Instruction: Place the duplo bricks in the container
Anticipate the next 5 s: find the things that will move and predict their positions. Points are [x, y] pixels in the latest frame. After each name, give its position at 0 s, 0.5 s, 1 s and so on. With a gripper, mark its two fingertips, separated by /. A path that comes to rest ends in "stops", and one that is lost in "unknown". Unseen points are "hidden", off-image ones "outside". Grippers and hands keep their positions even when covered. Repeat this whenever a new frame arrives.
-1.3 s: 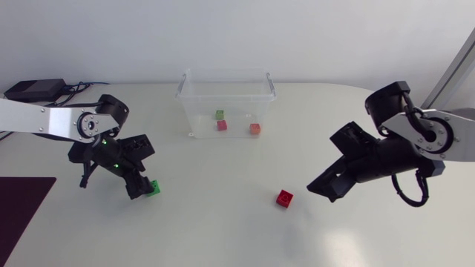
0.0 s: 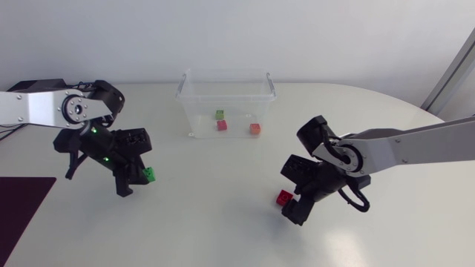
bright green duplo brick: [148, 175] [158, 138] [177, 91] [194, 102] [205, 111] stops
red duplo brick: [284, 199] [284, 198] [288, 191] [277, 145] [264, 104] [251, 78] hidden [238, 116] stops
robot's left gripper: [146, 177]/[148, 186] [157, 141]/[160, 150] [175, 97]/[180, 103] [196, 77]/[201, 82] [190, 75]/[207, 85] [154, 54]/[177, 66] [123, 59]/[150, 74] [77, 60]/[115, 76] [47, 77]/[92, 92] [33, 94]/[81, 108] [21, 111]/[74, 122]
robot's right gripper: [283, 219]/[296, 196] [280, 211]/[291, 194] [286, 201]/[291, 193] [278, 163]/[284, 155] [258, 111]/[266, 105] [248, 87]/[255, 82] [238, 78]/[249, 71] [262, 72]/[285, 59] [330, 83]/[363, 70] [380, 88]/[428, 74] [420, 115]/outside

